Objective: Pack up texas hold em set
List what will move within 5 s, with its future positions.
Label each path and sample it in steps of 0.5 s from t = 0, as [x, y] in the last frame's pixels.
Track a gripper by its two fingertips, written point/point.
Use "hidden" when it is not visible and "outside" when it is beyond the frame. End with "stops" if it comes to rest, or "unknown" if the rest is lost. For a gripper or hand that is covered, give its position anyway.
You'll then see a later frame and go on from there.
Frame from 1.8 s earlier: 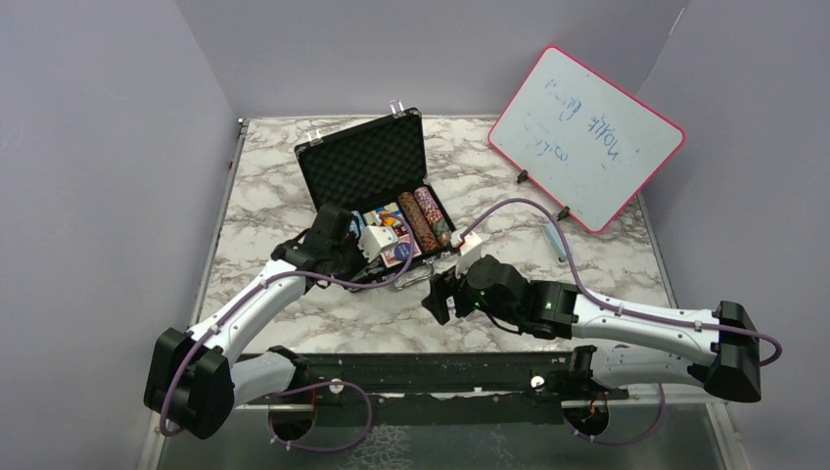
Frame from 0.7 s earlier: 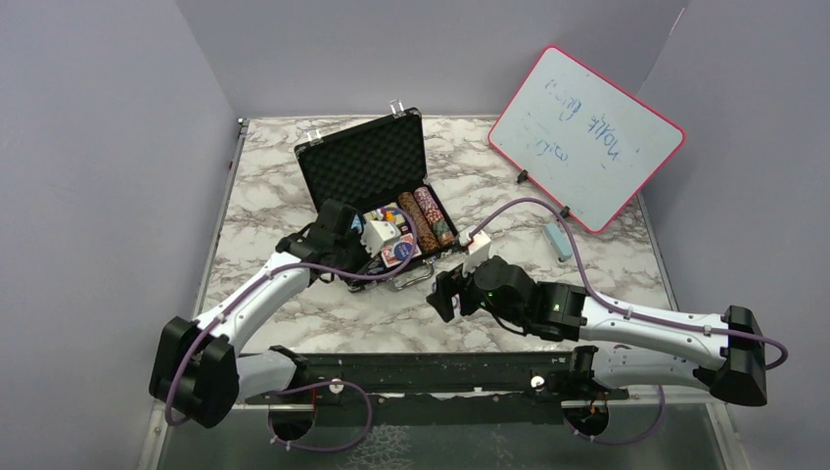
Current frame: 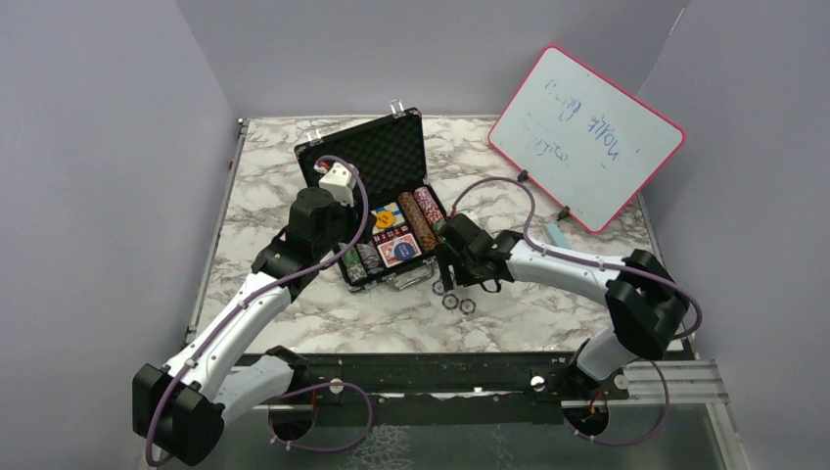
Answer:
robot's right gripper: [447, 282]/[476, 275] [436, 280]/[458, 272] [438, 281]/[449, 277] [436, 292]/[448, 286] [430, 292]/[458, 282] [426, 289]/[453, 283] [429, 284]/[444, 281] [425, 286]/[446, 278] [427, 288]/[439, 282] [427, 297]/[447, 288] [432, 305]/[452, 293]

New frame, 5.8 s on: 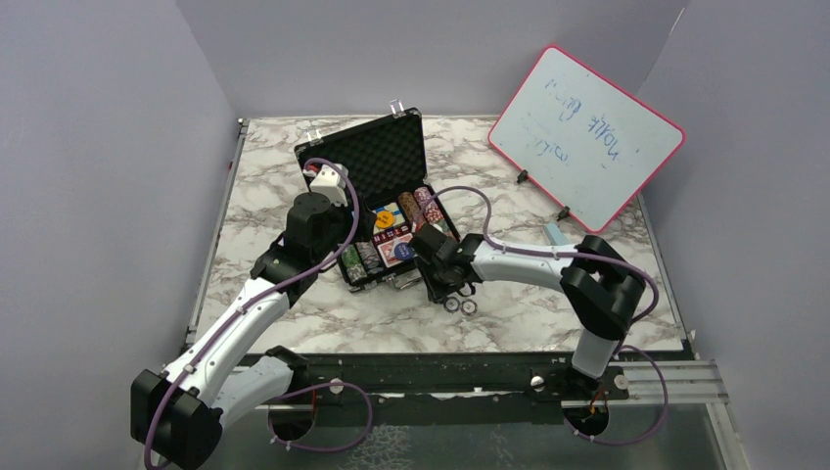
robot's left gripper: [352, 213]/[375, 214] [366, 233]/[394, 238] [391, 242]/[411, 247] [406, 236]/[416, 238] [412, 235]/[412, 235] [396, 241]/[396, 241] [379, 267]/[379, 267] [368, 259]/[378, 270] [366, 248]/[382, 266] [361, 250]/[379, 269] [361, 250]/[371, 260]
robot's right gripper: [433, 295]/[443, 290] [425, 262]/[437, 261] [415, 227]/[424, 231] [407, 231]/[415, 237] [402, 227]/[420, 239] [448, 240]/[468, 256] [452, 249]/[471, 264] stops

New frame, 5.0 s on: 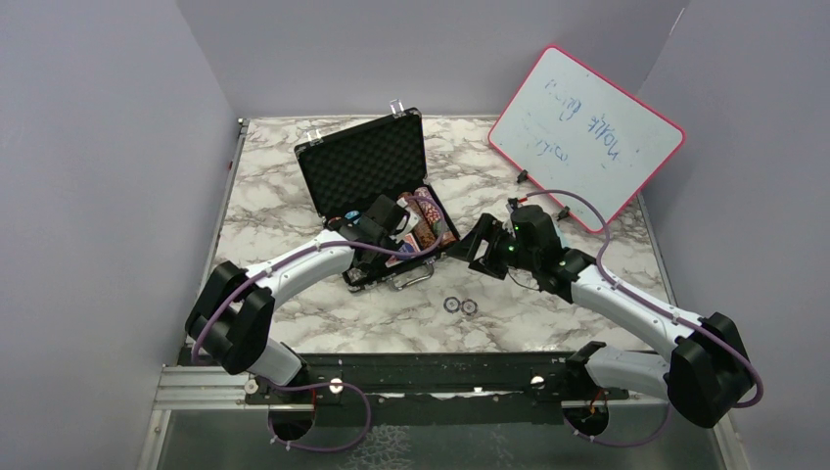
robot's left gripper: [361, 250]/[372, 261] [359, 245]/[370, 255] [361, 207]/[394, 220] [350, 207]/[389, 220] stops
robot's right gripper: [449, 252]/[469, 264] [451, 256]/[473, 266] [463, 280]/[490, 278] [461, 310]/[480, 303] [464, 304]/[475, 299] [465, 300]/[477, 296] [446, 296]/[457, 291] [441, 306]/[459, 297] [438, 306]/[452, 299] [435, 307]/[457, 296] [447, 322]/[459, 314]

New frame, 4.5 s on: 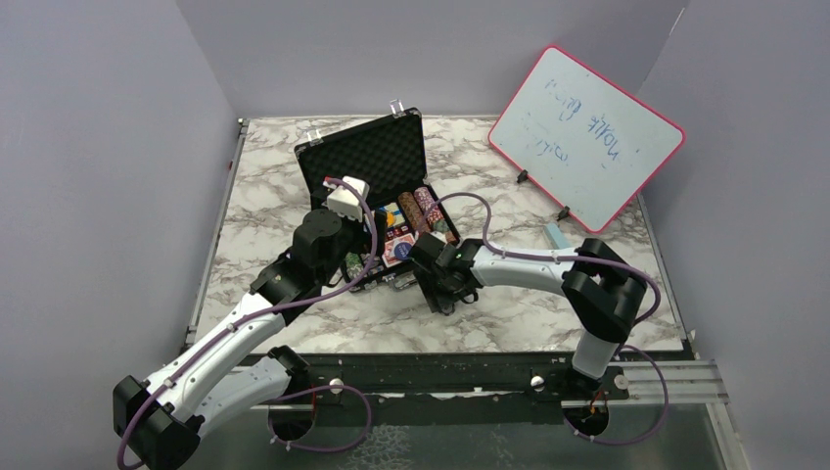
robot's left gripper: [346, 209]/[386, 222] [345, 209]/[384, 221] [344, 209]/[384, 221] [344, 209]/[384, 221] [344, 209]/[384, 221] [344, 211]/[383, 223] [363, 227]/[399, 238] [408, 243]/[430, 248] [427, 237]/[433, 239] [421, 235]/[421, 235] [393, 254]/[393, 254]
robot's right gripper: [435, 307]/[457, 296] [447, 322]/[459, 314] [443, 315]/[451, 311] [437, 316]/[462, 305] [433, 306]/[452, 298] [437, 302]/[450, 297] [442, 267]/[457, 266] [433, 236]/[445, 242] [426, 230]/[436, 237] [429, 217]/[450, 230] [454, 250]/[475, 262]

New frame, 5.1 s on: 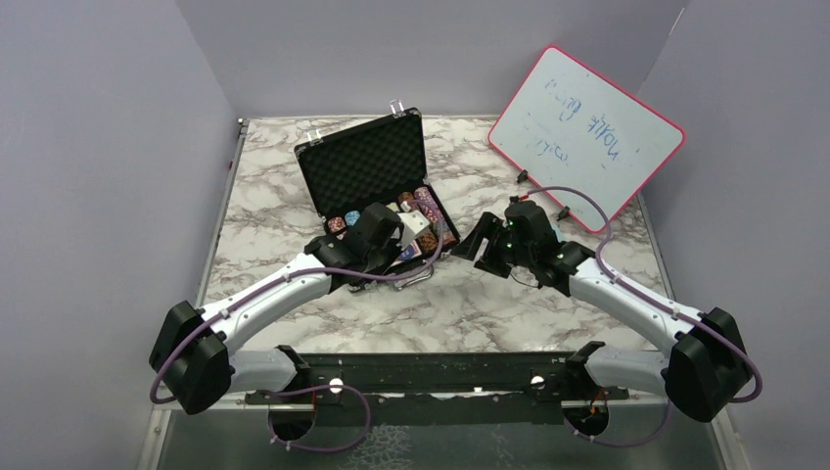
robot's left gripper: [385, 257]/[385, 257] [377, 263]/[377, 263] [376, 265]/[377, 266] [372, 258]/[381, 269] [367, 258]/[381, 276] [364, 253]/[375, 265] [365, 252]/[377, 264] [376, 263]/[376, 263] [377, 255]/[382, 260] [362, 177]/[393, 197] [364, 115]/[398, 134]

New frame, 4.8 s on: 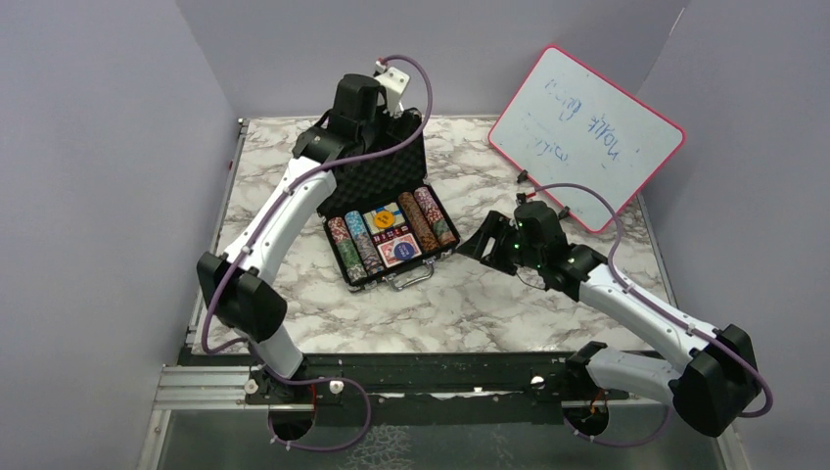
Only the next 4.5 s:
black poker case: [377, 200] [378, 201] [384, 215] [390, 229] stops
robot's left gripper: [353, 119]/[390, 139] [360, 125]/[392, 142] [380, 156]/[402, 169] [403, 208]/[419, 218] [394, 239]/[405, 244] [389, 250]/[394, 251] [389, 249]/[392, 250] [390, 249]/[392, 250] [355, 249]/[368, 251] [343, 266]/[352, 263]
robot's right gripper: [460, 249]/[481, 259] [464, 250]/[486, 261] [470, 248]/[493, 258] [476, 250]/[497, 255] [461, 259]/[473, 259] [452, 255]/[460, 255] [455, 261]/[457, 261] [450, 255]/[455, 256] [424, 268]/[434, 267] [375, 282]/[386, 279]

